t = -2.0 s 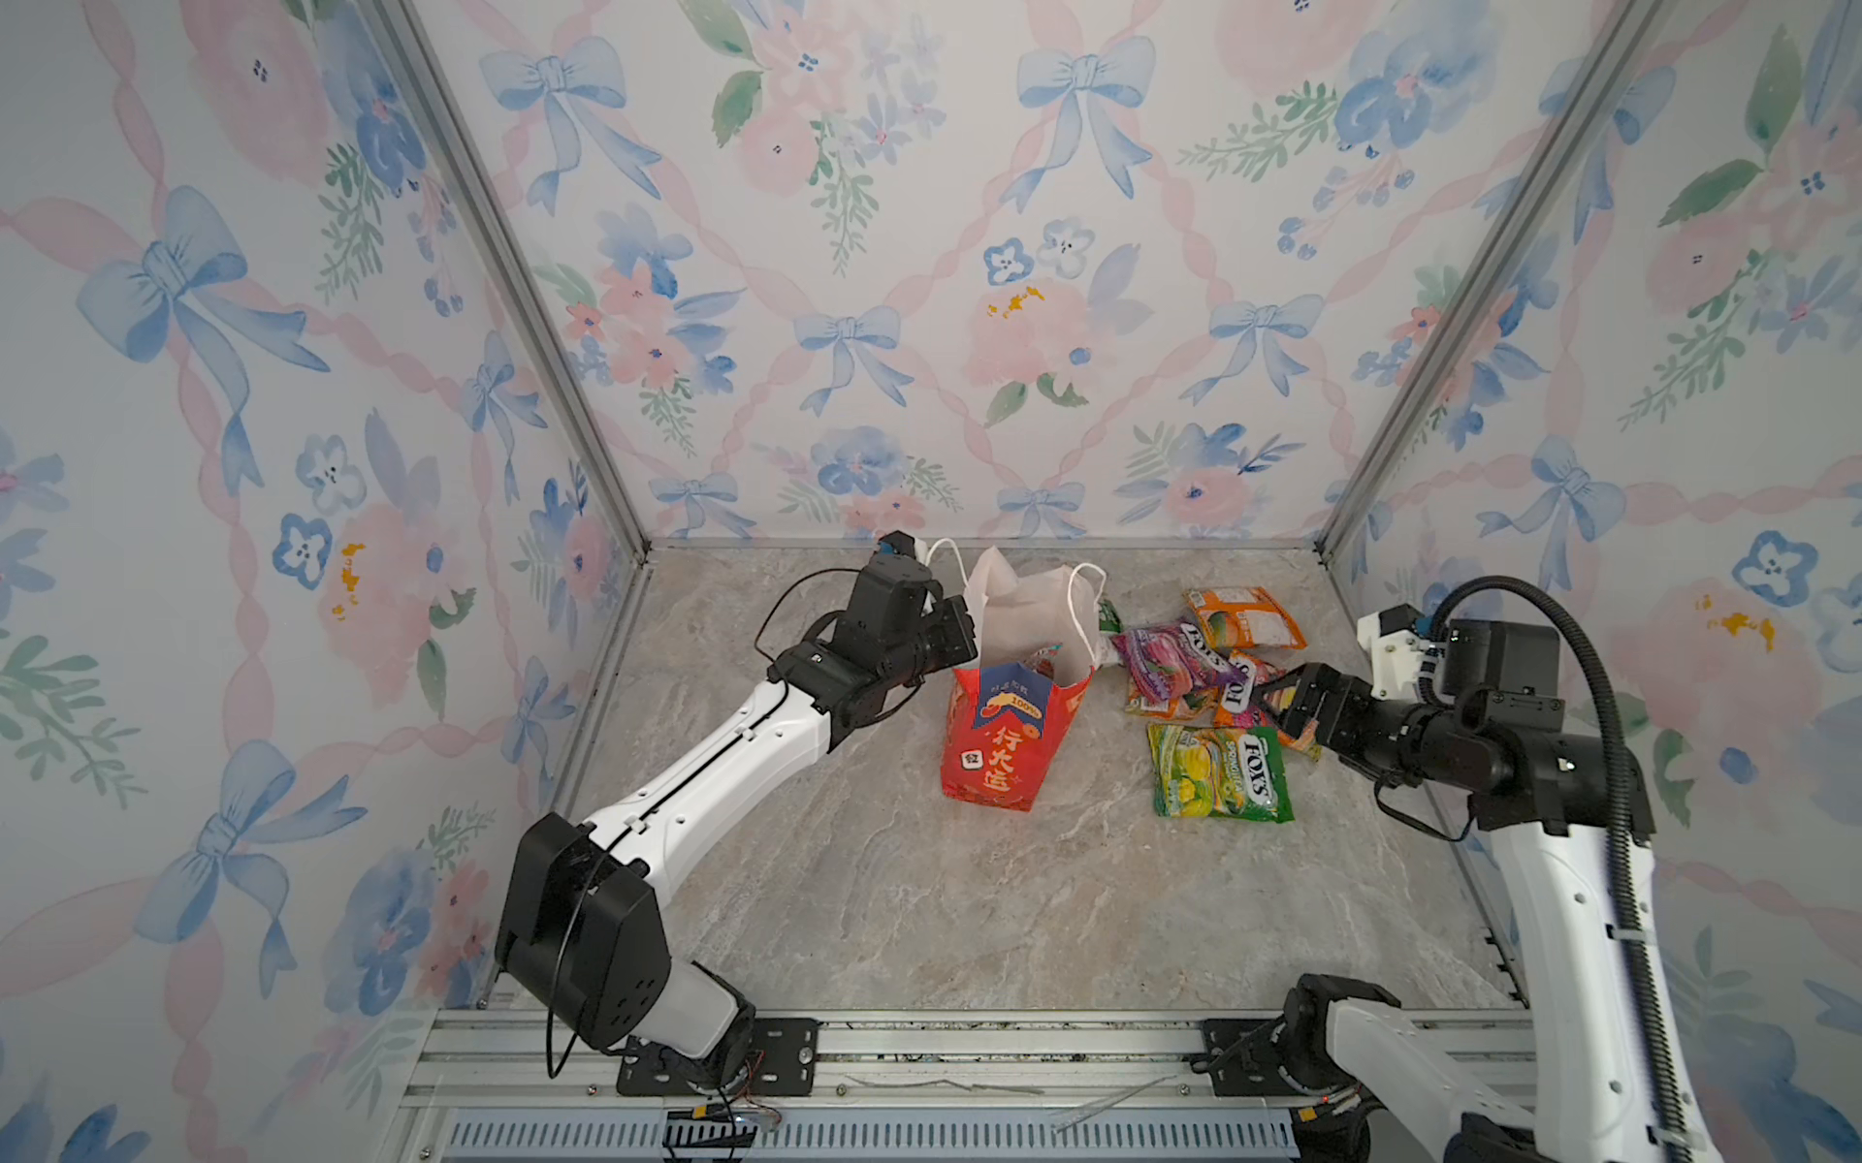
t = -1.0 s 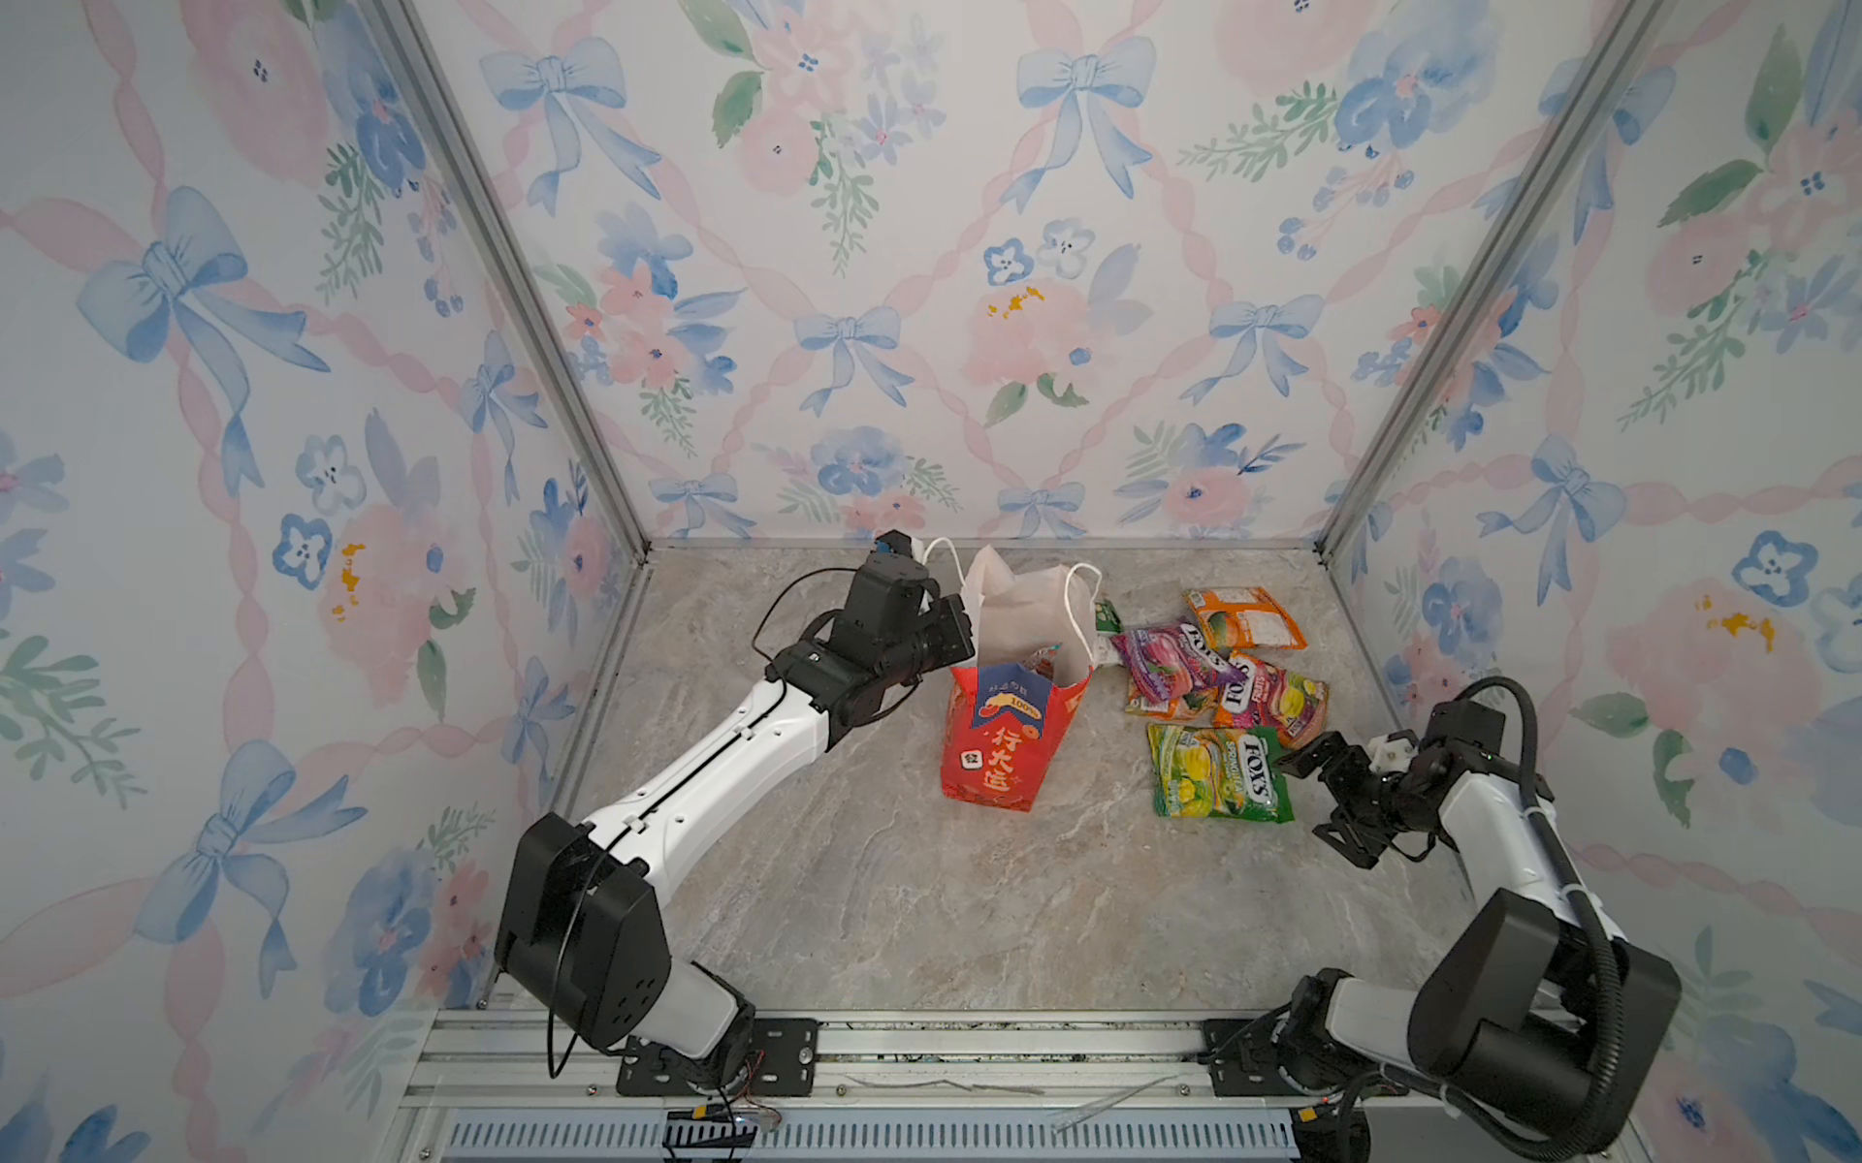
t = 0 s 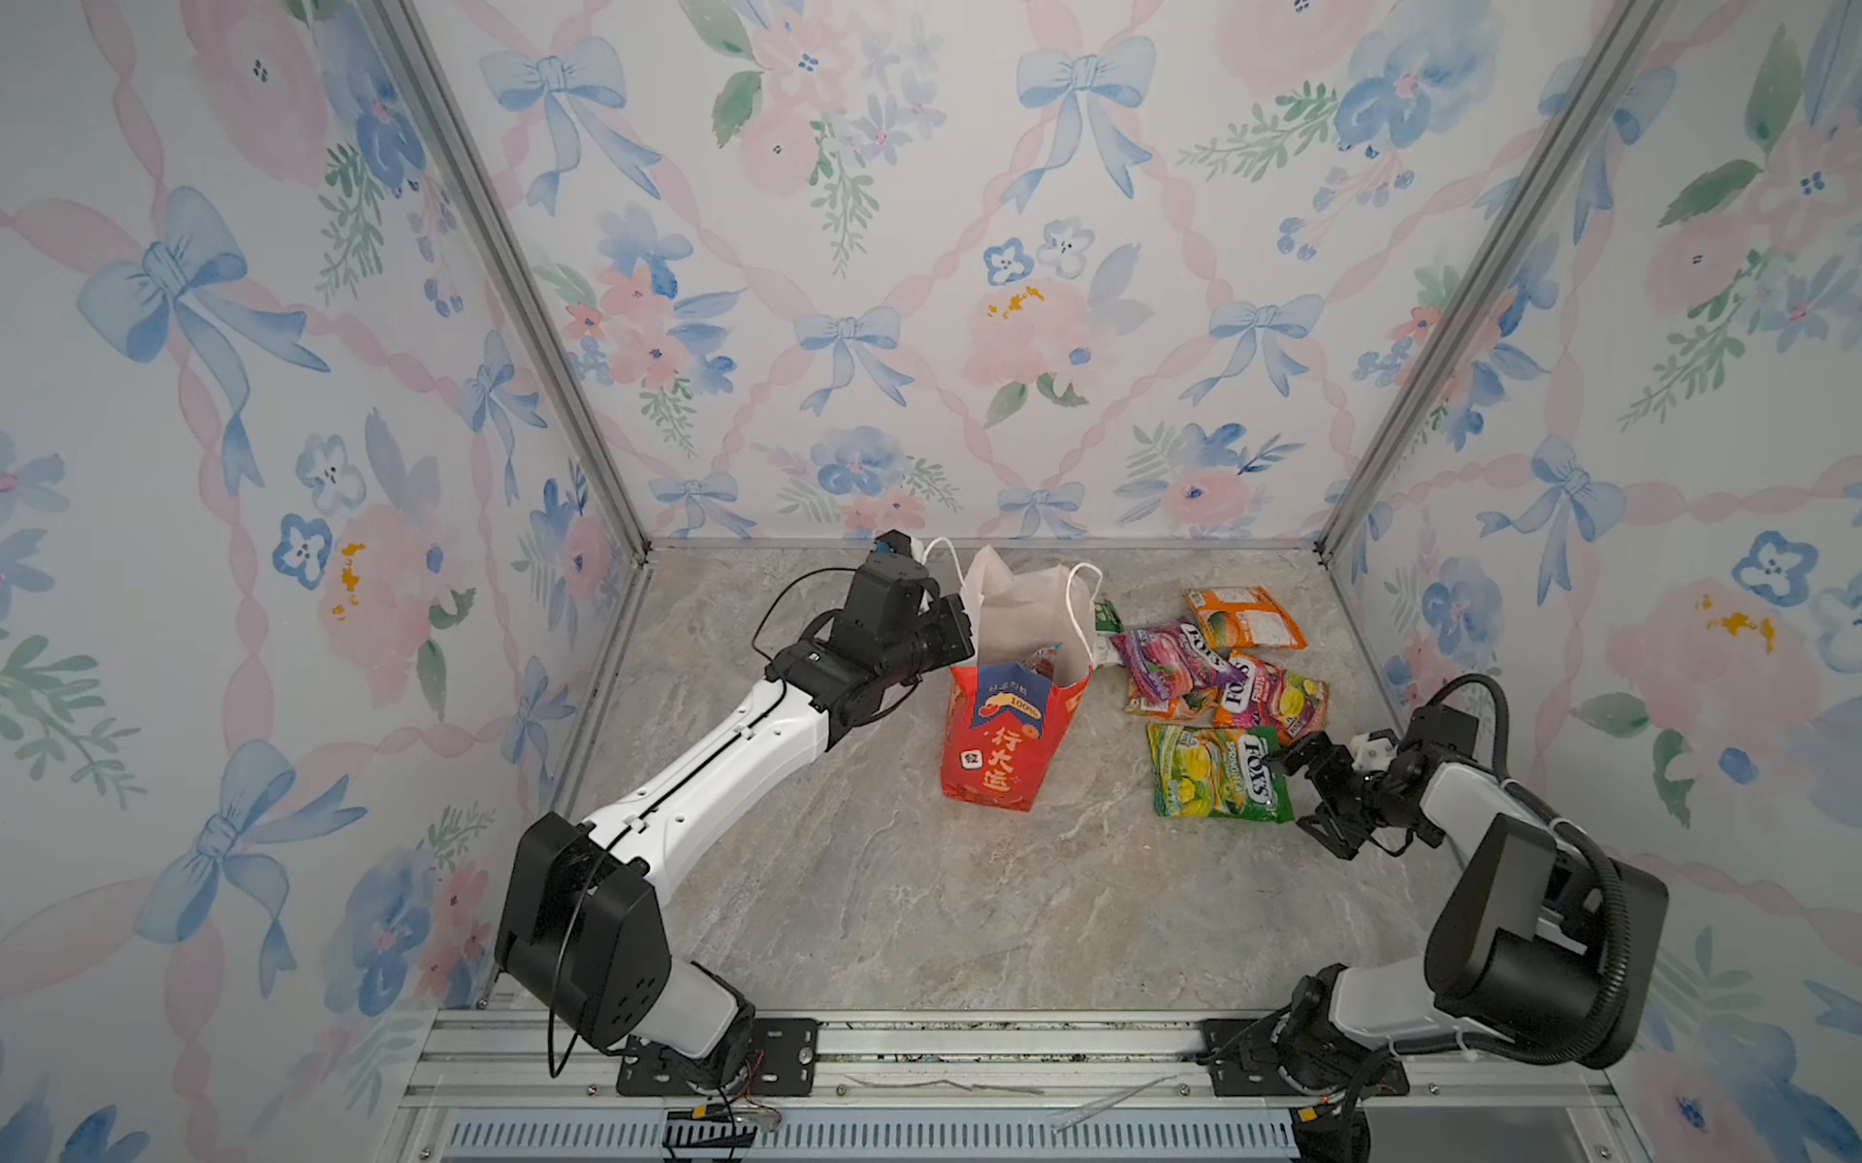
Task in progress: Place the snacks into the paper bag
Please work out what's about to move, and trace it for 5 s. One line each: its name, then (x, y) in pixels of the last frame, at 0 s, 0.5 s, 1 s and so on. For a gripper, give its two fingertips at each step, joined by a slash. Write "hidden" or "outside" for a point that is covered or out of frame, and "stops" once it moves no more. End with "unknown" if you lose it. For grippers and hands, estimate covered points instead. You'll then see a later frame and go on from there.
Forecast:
green and yellow Fox's candy packet: (1219, 773) (1219, 773) (1210, 771) (1196, 768) (1192, 760) (1206, 741) (1240, 674) (1246, 560) (1117, 465) (1036, 520) (1050, 570)
robot's right gripper: (1262, 762)/(1297, 821) (1232, 743)/(1271, 797) (1211, 747)/(1247, 784) (1216, 765)/(1235, 783) (1224, 769)/(1225, 771) (1231, 741)/(1233, 742) (1256, 670)/(1257, 671) (1284, 542)/(1285, 543) (1147, 464)/(1147, 464) (1057, 511)/(1059, 511) (1069, 561)/(1071, 560)

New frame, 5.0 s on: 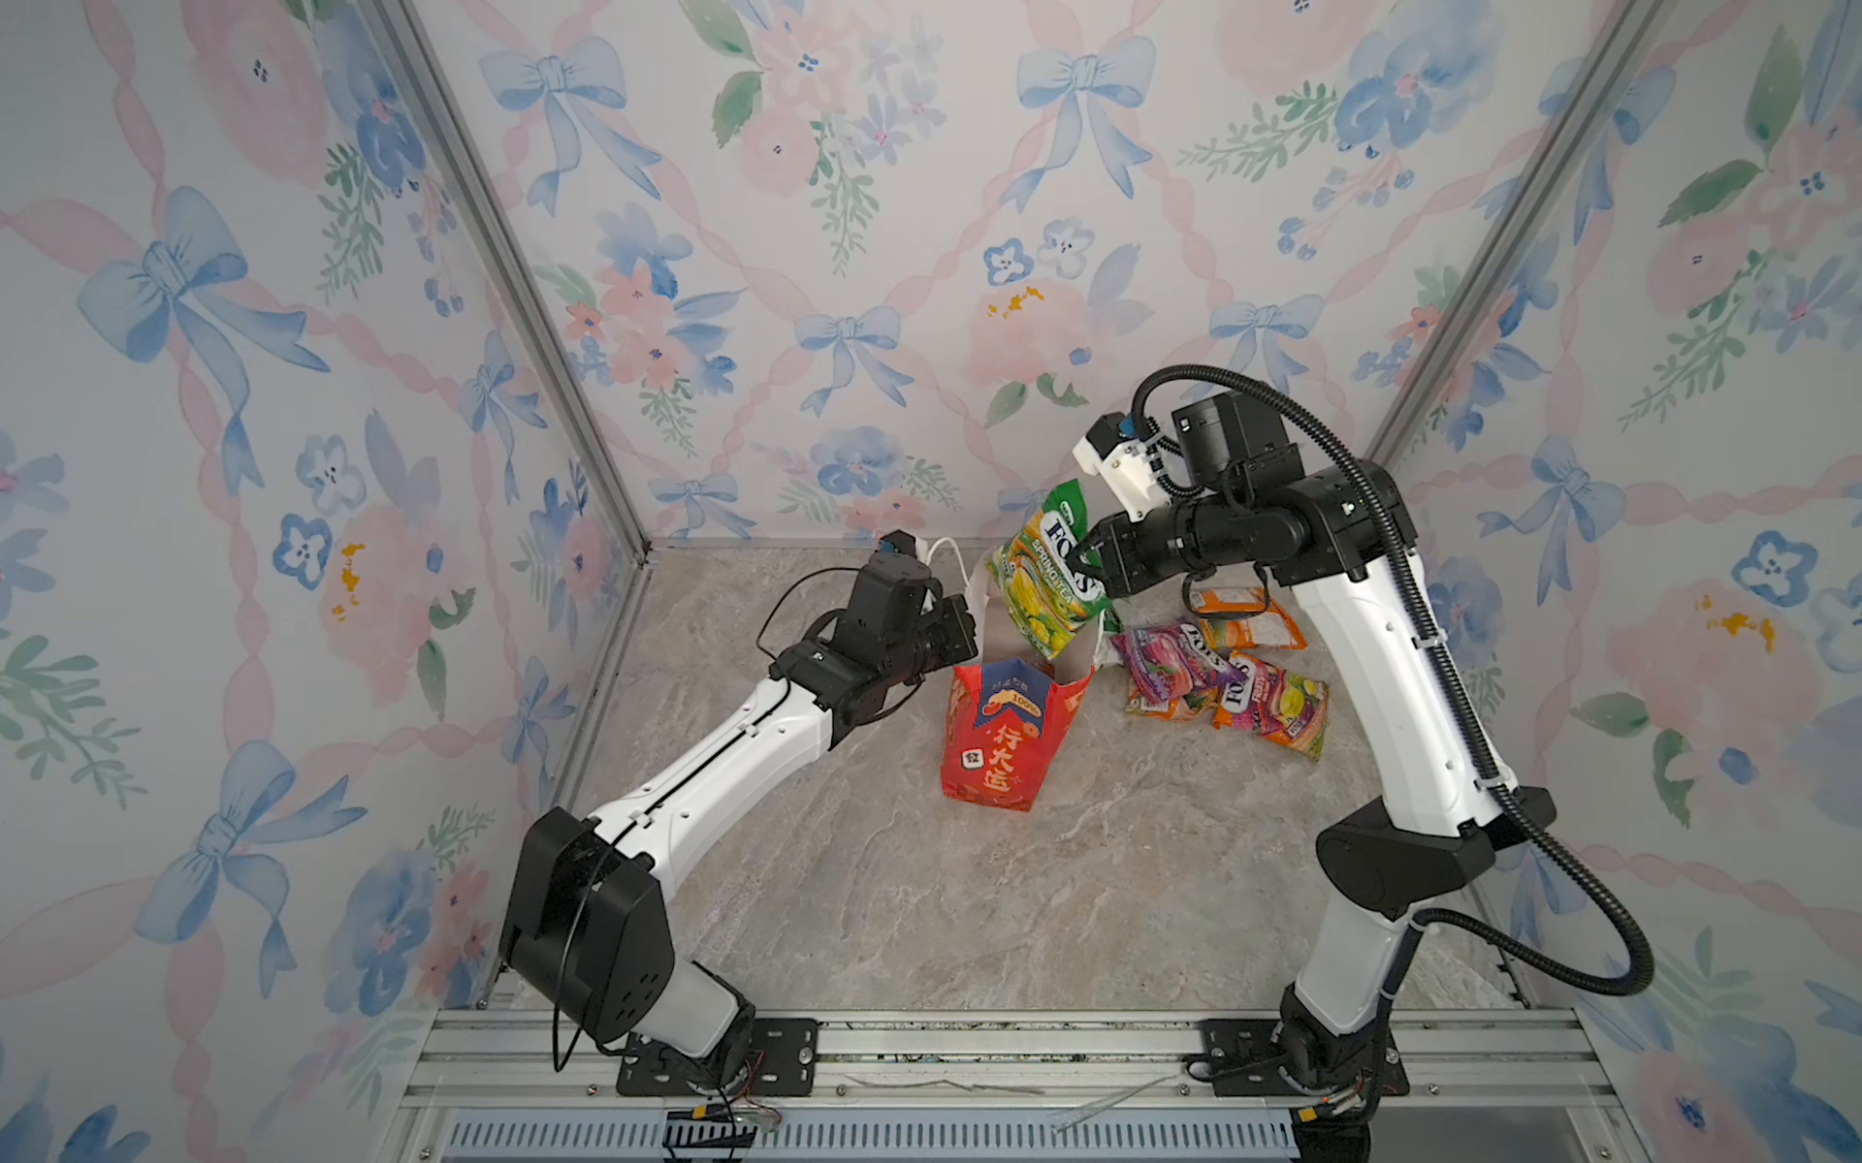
green and yellow Fox's candy packet: (1050, 570) (1054, 601) (1043, 619) (1032, 634) (1024, 652) (1019, 679) (1018, 693) stops
robot's right gripper: (1069, 561)/(1071, 560) (1071, 594)/(1073, 593) (1051, 634)/(1052, 632) (1039, 652)/(1041, 650) (1037, 654)/(1038, 651) (1027, 648)/(1037, 631) (1015, 635)/(1039, 602) (1072, 622)/(1112, 577) (1226, 555)/(1268, 562) (1249, 587)/(1275, 631) (1232, 621)/(1256, 674)

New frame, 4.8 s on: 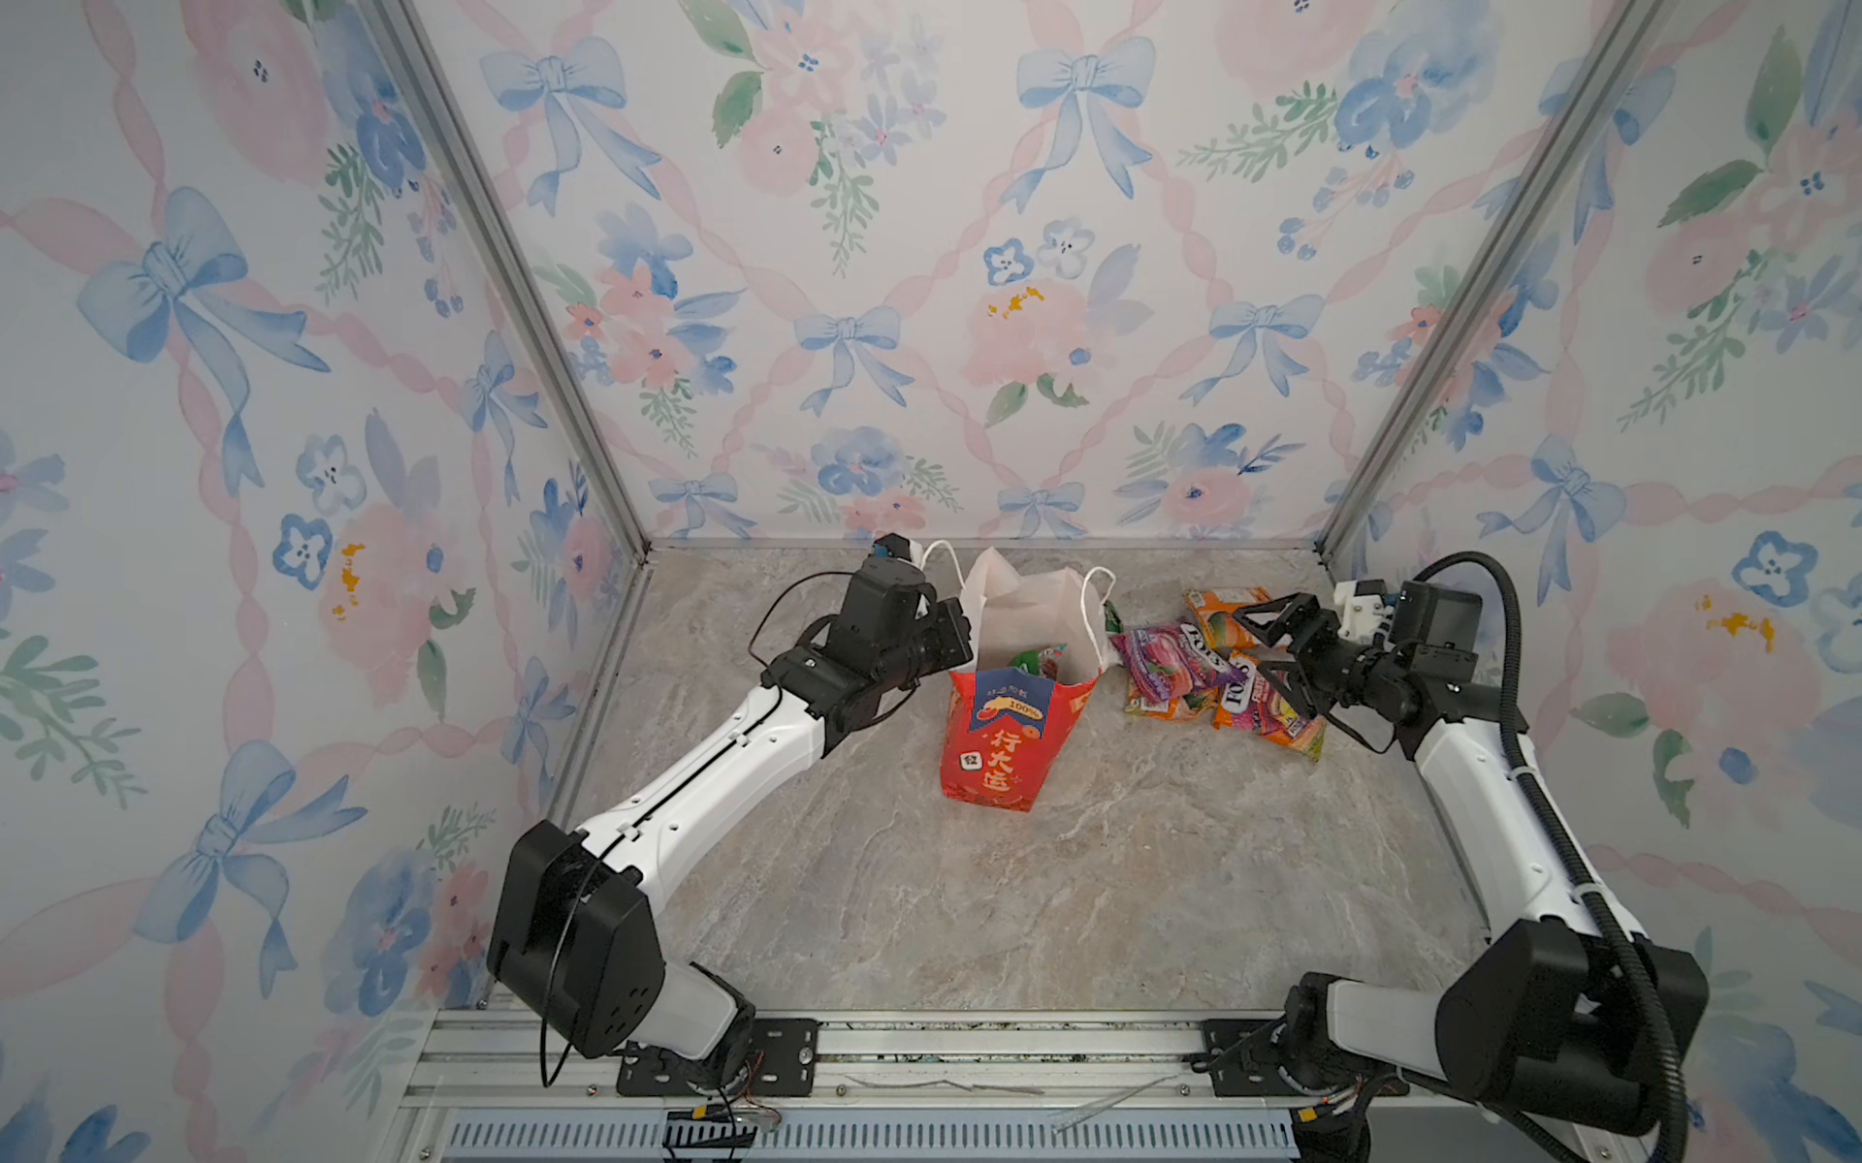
robot's right gripper: (1237, 613)/(1260, 664) (1224, 641)/(1246, 698) (1207, 650)/(1228, 708) (1198, 640)/(1217, 697) (1187, 632)/(1208, 686) (1184, 633)/(1207, 678) (1188, 632)/(1213, 673) (1190, 627)/(1214, 667) (1180, 634)/(1205, 673) (1174, 643)/(1190, 671) (1176, 648)/(1179, 654)

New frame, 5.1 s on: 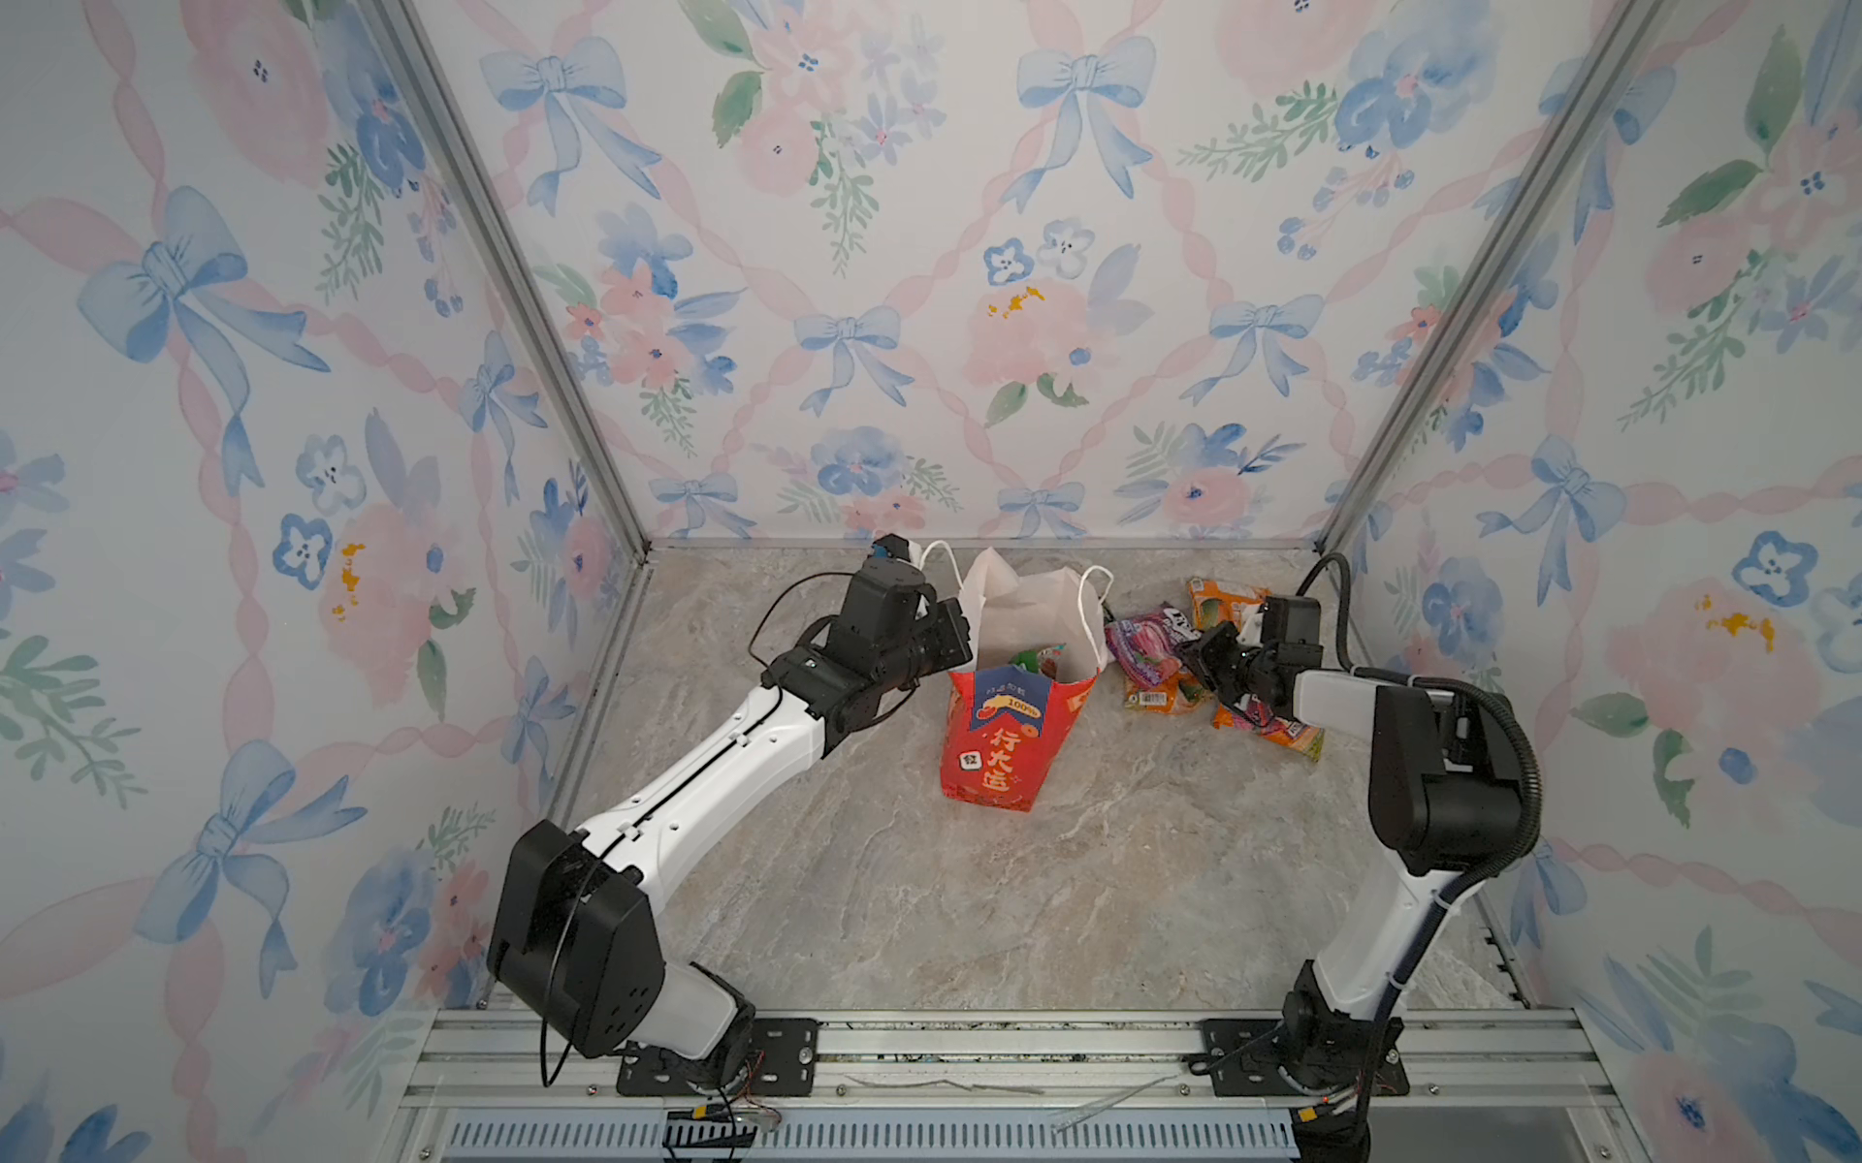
purple Fox's candy packet: (1152, 648) (1170, 640) (1196, 602) (1218, 534) (1187, 500) (1095, 505) (1062, 528) (1044, 551) (1032, 571) (1015, 594) (1012, 610)
robot's right gripper: (1176, 648)/(1179, 653) (1188, 632)/(1190, 635) (1212, 591)/(1215, 594) (1251, 520)/(1256, 522) (1220, 495)/(1225, 494) (1107, 501)/(1113, 499) (1057, 531)/(1063, 528) (1052, 553)/(1058, 550) (1044, 569)/(1049, 566) (1028, 587)/(1033, 584) (1025, 605)/(1030, 602)

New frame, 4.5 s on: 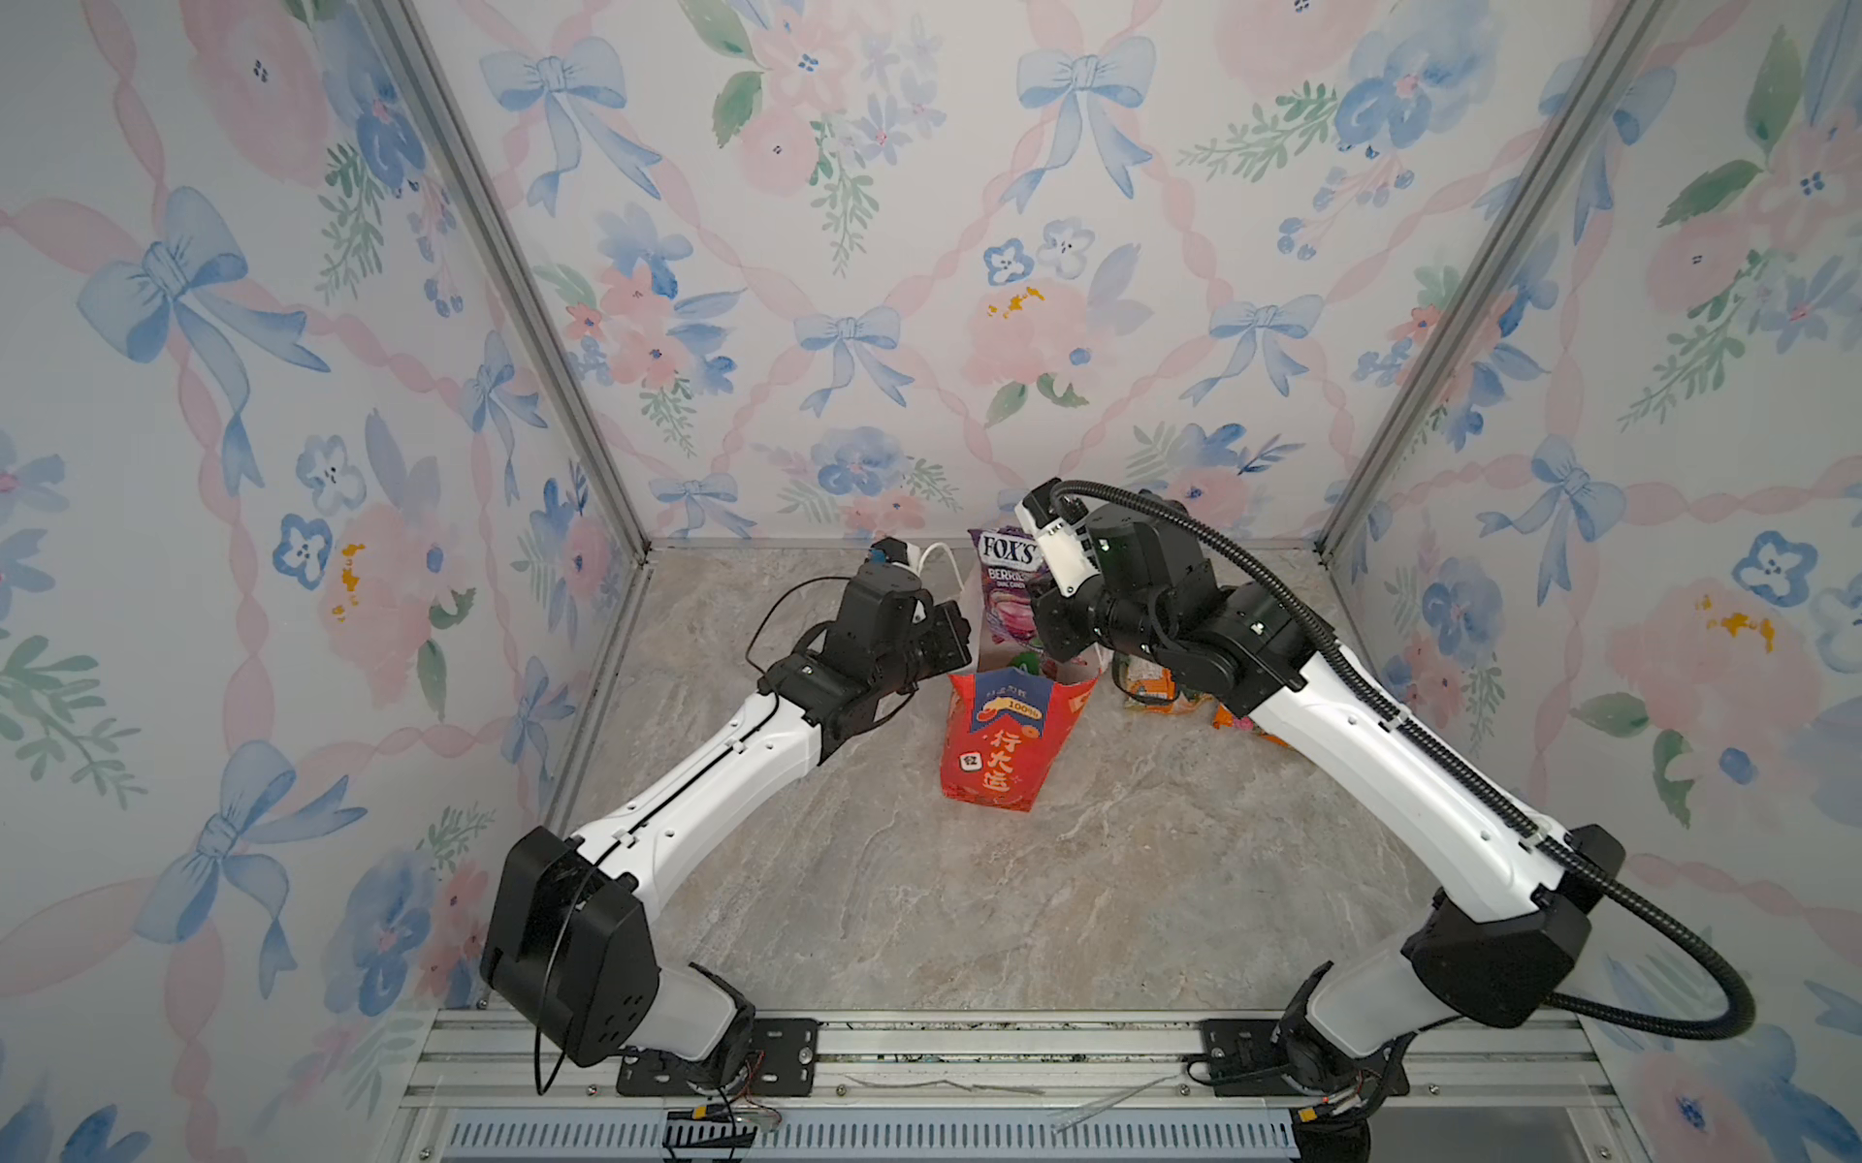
purple Fox's candy packet: (1015, 593) (1013, 609) (1010, 624) (1007, 636) (1016, 653) stops
robot's right gripper: (1029, 586)/(1034, 583) (1024, 603)/(1028, 600) (1024, 612)/(1029, 609) (1018, 622)/(1040, 607) (1018, 610)/(1048, 592) (1028, 594)/(1068, 568) (1131, 572)/(1191, 561) (1243, 612)/(1296, 651) (1287, 684)/(1322, 742) (1305, 721)/(1337, 783) (1304, 727)/(1331, 789)

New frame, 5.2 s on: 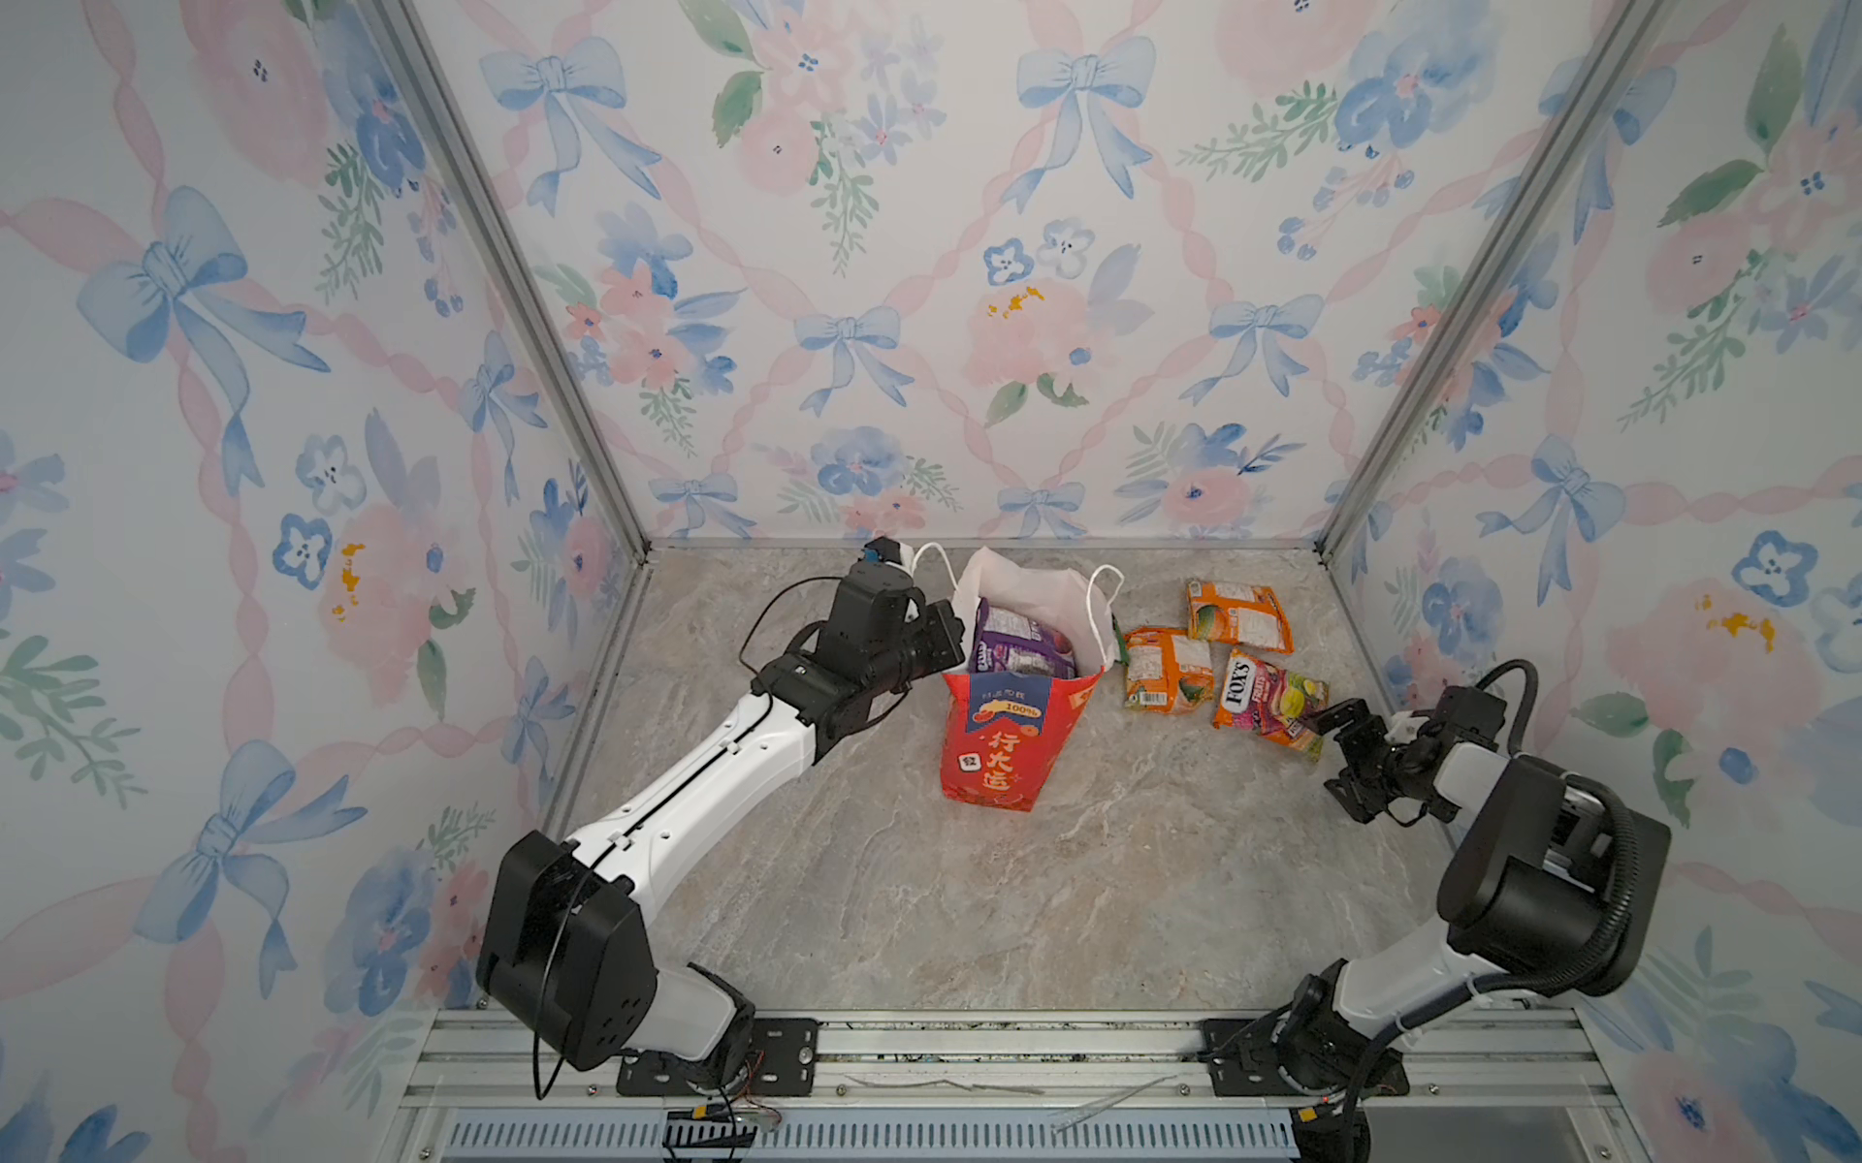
pink and orange Fox's candy packet: (1269, 701) (1267, 699) (1265, 696) (1261, 691) (1256, 686) (1254, 677) (1277, 666) (1295, 596) (1243, 505) (1149, 483) (1045, 526)
robot's right gripper: (1302, 721)/(1328, 783) (1303, 704)/(1323, 764) (1285, 689)/(1305, 741) (1285, 704)/(1297, 735) (1288, 719)/(1289, 723) (1293, 698)/(1294, 702) (1308, 655)/(1309, 658) (1326, 588)/(1326, 590) (1298, 487)/(1299, 488) (1183, 486)/(1184, 486) (1071, 528)/(1074, 528)

